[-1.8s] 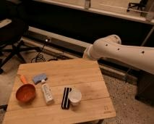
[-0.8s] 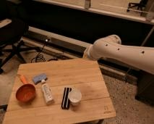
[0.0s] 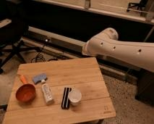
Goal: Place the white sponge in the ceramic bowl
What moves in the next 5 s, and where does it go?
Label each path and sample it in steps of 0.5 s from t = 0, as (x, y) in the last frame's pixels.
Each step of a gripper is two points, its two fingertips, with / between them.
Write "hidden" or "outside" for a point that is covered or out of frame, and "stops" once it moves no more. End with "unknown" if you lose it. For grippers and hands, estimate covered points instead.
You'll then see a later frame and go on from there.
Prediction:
robot's right gripper: (83, 52)/(84, 53) (63, 51)/(71, 50) (41, 67)/(58, 60) (42, 63)/(57, 61) (47, 56)/(61, 59) (47, 55)/(61, 59) (47, 55)/(61, 59) (37, 58)/(52, 63) (35, 59)/(50, 64) stops

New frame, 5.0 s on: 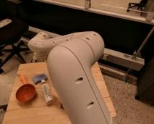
robot's right gripper: (35, 59)/(50, 64) (33, 63)/(50, 66) (34, 69)/(50, 65) (34, 70)/(49, 64) (33, 73)/(44, 61) (33, 75)/(36, 60) (33, 75)/(30, 63) (37, 71)/(29, 61) (45, 72)/(37, 61) (46, 76)/(38, 66) (47, 77)/(40, 68)

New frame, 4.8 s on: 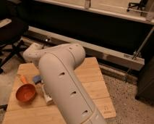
blue-white sponge: (40, 79) (40, 79) (40, 79) (40, 79) hidden hidden hidden hidden hidden hidden (21, 94)
red-brown ceramic bowl: (26, 93) (26, 93) (26, 93) (26, 93) (25, 93) (24, 94) (23, 95) stops
robot's right gripper: (47, 77)/(40, 68) (49, 78)/(42, 69) (49, 80)/(42, 71) (46, 83)/(41, 76) (40, 82)/(39, 80) (36, 82)/(35, 81) (32, 80)/(32, 79) (25, 77)/(25, 76) (25, 89)/(25, 88) (17, 95)/(17, 94) (19, 94)/(19, 92)

